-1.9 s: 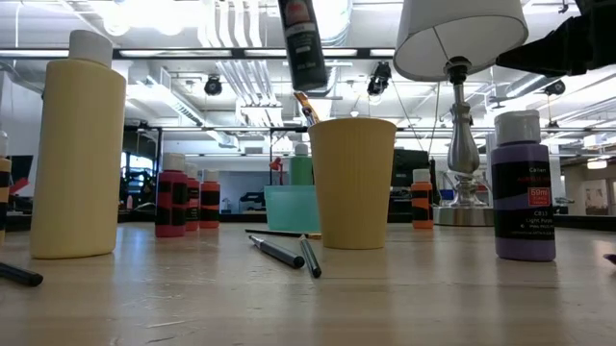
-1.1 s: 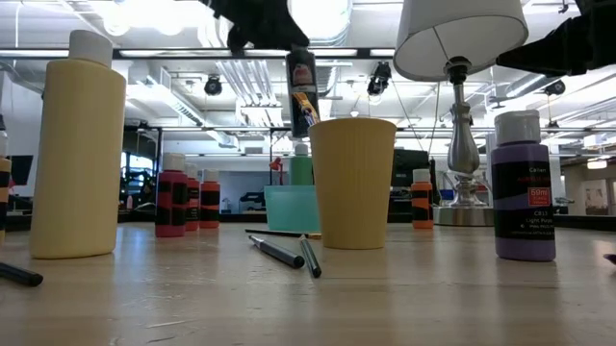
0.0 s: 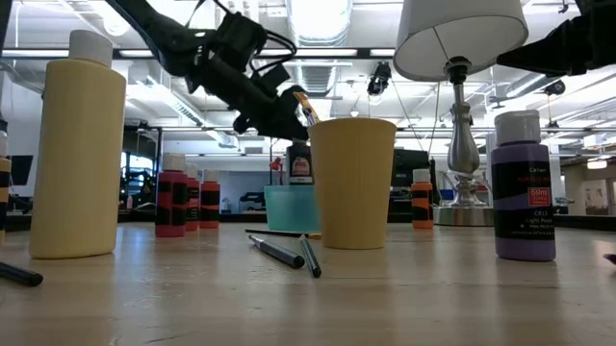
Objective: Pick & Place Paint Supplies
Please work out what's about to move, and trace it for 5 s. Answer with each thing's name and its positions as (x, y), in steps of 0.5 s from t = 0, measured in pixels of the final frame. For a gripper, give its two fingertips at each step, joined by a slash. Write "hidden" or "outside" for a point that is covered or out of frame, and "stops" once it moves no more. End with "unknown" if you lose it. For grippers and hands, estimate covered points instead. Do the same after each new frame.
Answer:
robot's left gripper: (297, 130)/(304, 129) (288, 134)/(296, 133) (292, 137)/(299, 136) (296, 140)/(303, 140) (295, 141)/(302, 139) (293, 148)/(303, 145) (293, 143)/(302, 142) (294, 134)/(307, 131) (272, 79)/(283, 72) (246, 39)/(251, 27) (225, 27)/(221, 12)

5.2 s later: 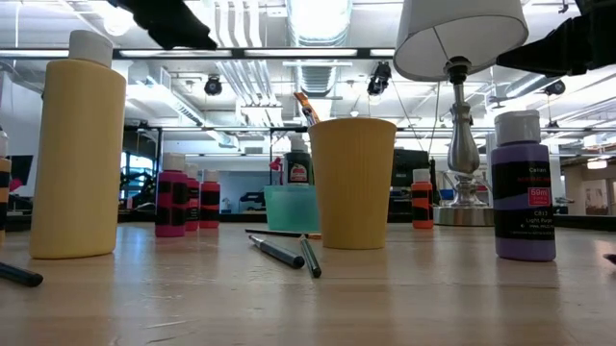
large cream-yellow paint bottle: (80, 147) (80, 147) (80, 147) (80, 147) (80, 147) (90, 147) (93, 147) (97, 148) (99, 148) (100, 147) (161, 91)
robot's left gripper: (211, 42)/(204, 28) (174, 37)/(156, 17) (90, 6)/outside (78, 33)/(24, 0) (101, 47)/(58, 24) (128, 43)/(97, 18) (133, 73)/(110, 53) (129, 72)/(115, 60) (129, 70)/(115, 59) (130, 67)/(116, 55) outside

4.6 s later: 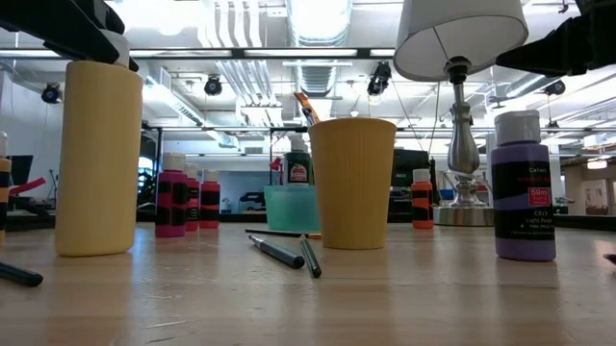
large cream-yellow paint bottle: (100, 147) (176, 77) (252, 8) (306, 24) (327, 106) (340, 141) hidden hidden hidden hidden hidden
robot's left gripper: (131, 63)/(116, 52) outside outside outside (317, 62)/(324, 59) (331, 96)/(339, 94) (332, 119)/(341, 117) (325, 130)/(334, 127) (330, 139)/(338, 137) (330, 139)/(340, 137) (329, 137)/(344, 133)

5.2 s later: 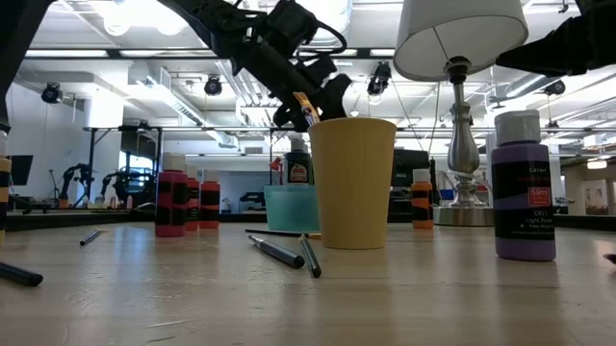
robot's left gripper: (332, 129)/(347, 125) (326, 97)/(342, 89) (298, 60)/(311, 50) (254, 10)/outside (210, 7)/outside (208, 33)/(213, 17) (212, 47)/(217, 33) (214, 46)/(219, 30) (215, 38)/(216, 19) (209, 38)/(210, 19) (210, 39)/(211, 20)
robot's right gripper: (499, 60)/(496, 62) (498, 60)/(496, 62) (498, 61)/(497, 62) (498, 61)/(497, 62) (498, 60)/(496, 62) (502, 42)/(497, 52) (496, 7)/(487, 24) (460, 24)/(459, 39) (408, 77)/(417, 86) (369, 108)/(382, 113) (345, 118)/(361, 125)

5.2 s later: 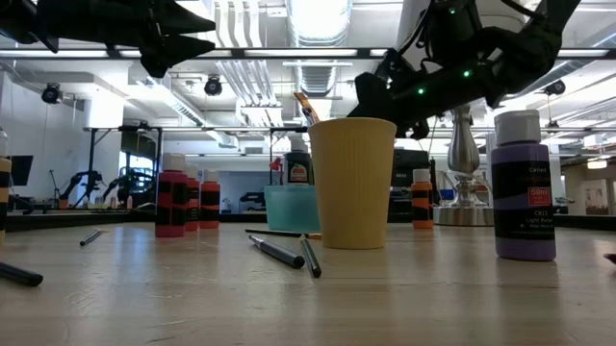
robot's right gripper: (340, 125)/(357, 132) (333, 133)/(351, 139) (331, 132)/(350, 141) (326, 135)/(343, 142) (330, 140)/(341, 143) (332, 140)/(339, 143) (338, 144)/(345, 146) (344, 146)/(351, 148) (345, 148)/(353, 150) (343, 148)/(356, 151) (339, 134)/(357, 138)

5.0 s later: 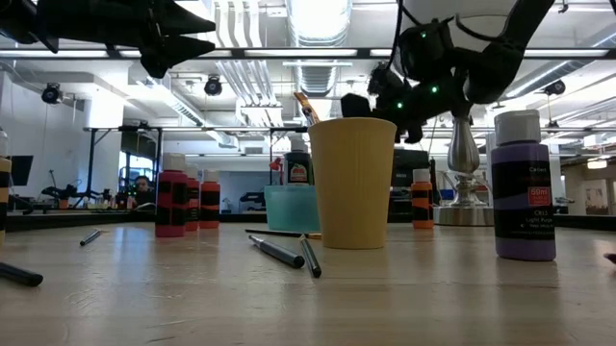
robot's right gripper: (339, 134)/(357, 138) (343, 99)/(357, 103) (372, 90)/(385, 95) (396, 106)/(406, 111) (426, 140)/(437, 142) (424, 148)/(438, 152) (427, 155)/(440, 158) (422, 165)/(434, 168) (413, 173)/(428, 175) (411, 175)/(423, 177) (412, 176)/(421, 178)

